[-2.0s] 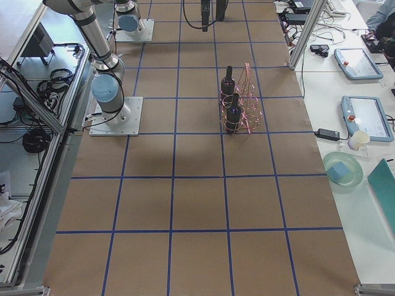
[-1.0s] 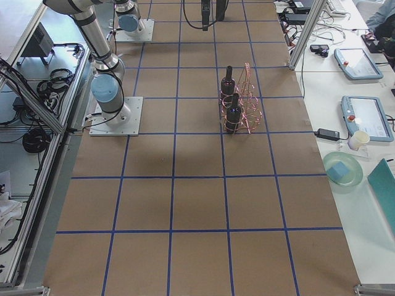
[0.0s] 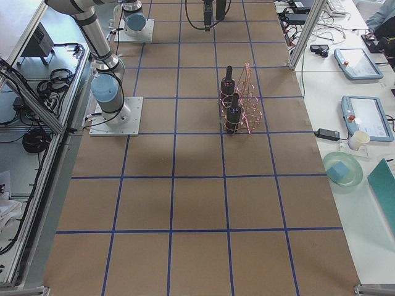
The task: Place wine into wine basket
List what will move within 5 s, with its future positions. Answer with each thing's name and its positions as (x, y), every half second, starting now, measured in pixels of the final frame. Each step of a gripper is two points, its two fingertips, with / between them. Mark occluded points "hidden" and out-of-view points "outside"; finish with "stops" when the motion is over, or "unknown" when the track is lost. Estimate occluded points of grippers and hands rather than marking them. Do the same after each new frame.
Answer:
dark wine bottle: (220, 7) (220, 7) (220, 7) (220, 7) (221, 6) (221, 6) (221, 5) (218, 12) (215, 21) (210, 31) (200, 42)
robot's left gripper: outside outside outside outside outside outside outside outside outside (208, 14)/(208, 17) (197, 28)/(197, 31)

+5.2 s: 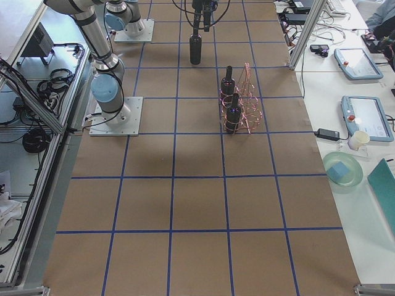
robot's left gripper: (196, 30)/(195, 33) (193, 29)/(192, 32) (192, 29)/(191, 32) (191, 30)/(190, 33) (191, 30)/(190, 34) (191, 30)/(191, 33) (195, 18)/(194, 27) outside outside outside outside
robot's right gripper: (207, 18)/(207, 31) (207, 18)/(207, 31) (207, 18)/(207, 31) (207, 18)/(207, 31) (207, 18)/(206, 31) (207, 19)/(206, 31) (207, 18)/(206, 31) (207, 17)/(207, 31) (207, 15)/(206, 27) (200, 17)/(199, 28) (194, 26)/(193, 36)

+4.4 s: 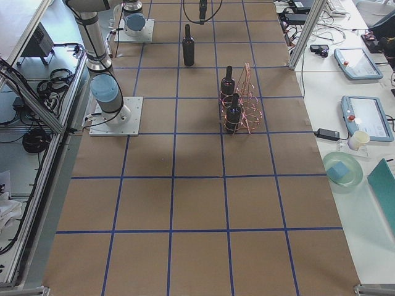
dark wine bottle: (188, 48) (188, 48) (188, 48) (188, 48) (188, 48) (188, 48) (188, 48) (191, 50) (195, 55) (207, 68) (216, 75)
robot's right gripper: (202, 15)/(201, 26) (196, 24)/(195, 34) (191, 30)/(191, 39) (190, 30)/(190, 37) (189, 31)/(189, 37) (187, 30)/(188, 35) (188, 31)/(188, 34) (190, 26)/(190, 30) (193, 36)/(194, 41) (206, 49)/(206, 54) (221, 55)/(221, 60)

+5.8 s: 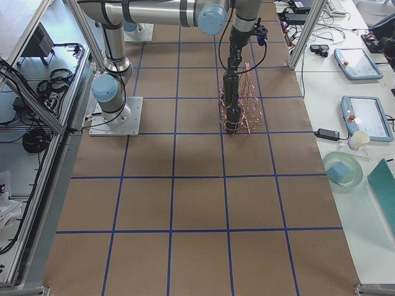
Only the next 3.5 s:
dark wine bottle: (231, 85) (232, 89) (233, 94) (233, 97) (232, 96) (231, 93) stops
robot's right gripper: (230, 65)/(231, 70) (231, 68)/(231, 73) (235, 75)/(235, 80) (235, 80)/(236, 85) (235, 74)/(236, 82) (225, 47)/(227, 61) (214, 26)/(215, 38) (221, 26)/(221, 38)

